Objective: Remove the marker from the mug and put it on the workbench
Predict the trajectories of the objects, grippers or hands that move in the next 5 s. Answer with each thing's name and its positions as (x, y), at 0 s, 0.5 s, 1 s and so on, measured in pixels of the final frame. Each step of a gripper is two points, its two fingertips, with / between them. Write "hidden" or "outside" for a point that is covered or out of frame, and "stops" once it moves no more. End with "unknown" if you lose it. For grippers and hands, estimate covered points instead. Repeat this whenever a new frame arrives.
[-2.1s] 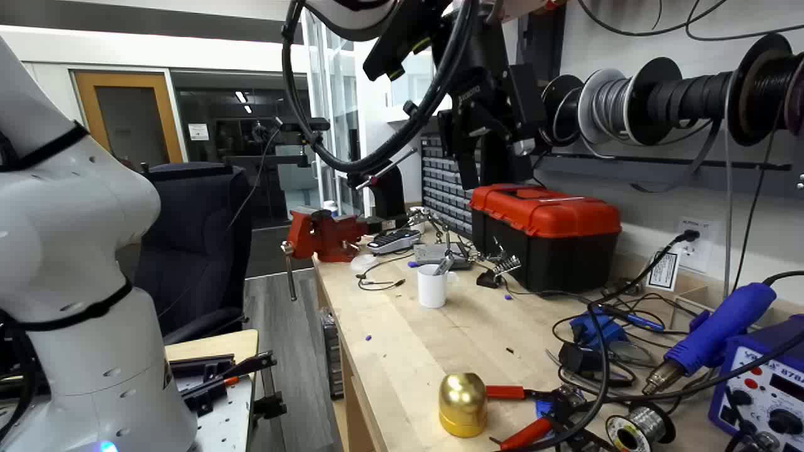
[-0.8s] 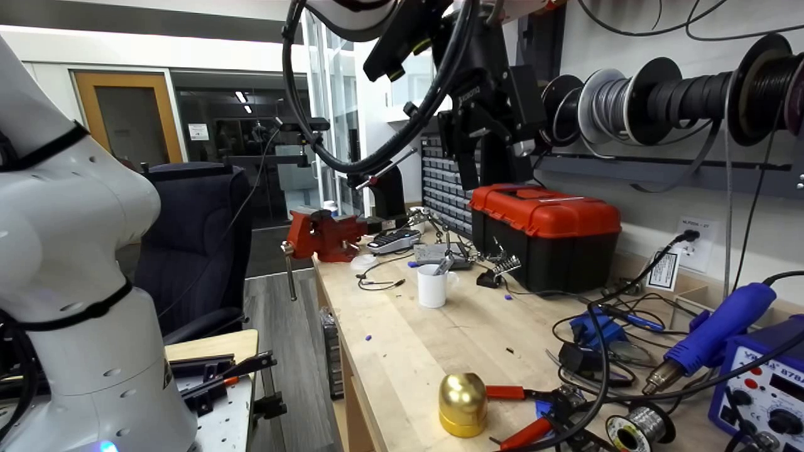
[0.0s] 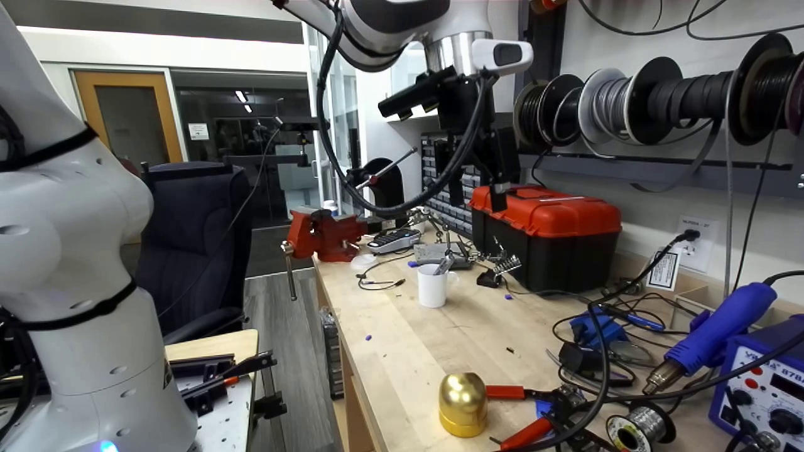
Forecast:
gripper: (499, 211)/(460, 206) (493, 222)/(458, 214) (489, 223)/(454, 214) (471, 238)/(437, 225) (463, 246)/(429, 233) (466, 254)/(431, 243) (466, 260)/(431, 249) (465, 263)/(430, 252) (467, 264)/(431, 253) (465, 267)/(430, 255) (454, 268)/(437, 262)

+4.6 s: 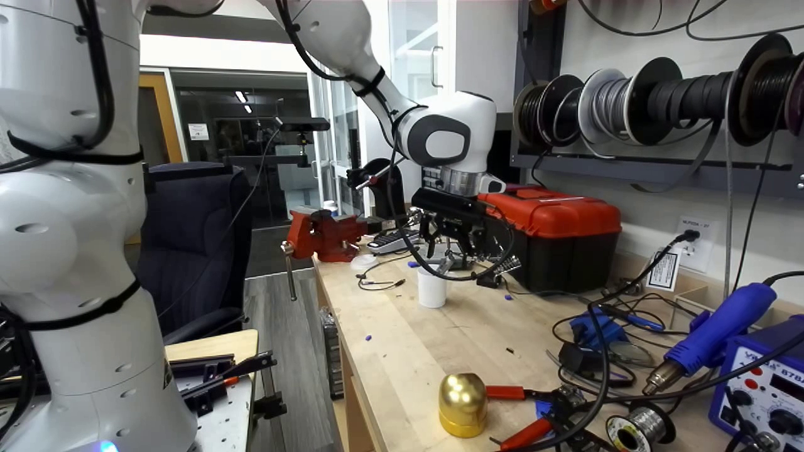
gray marker with black cap: (437, 279) (438, 278) (442, 274) (445, 269) (452, 264) (469, 254) (487, 244) (494, 242) (484, 261) (471, 289) (463, 318)
gripper: (463, 268)/(432, 257) (453, 268)/(438, 263) (448, 266)/(439, 262) (448, 257)/(439, 255) (456, 241)/(446, 239) (479, 222)/(469, 221) (499, 224)/(488, 223) (503, 232)/(492, 232) (486, 250)/(476, 248) (468, 277)/(459, 274) (466, 285)/(456, 282)

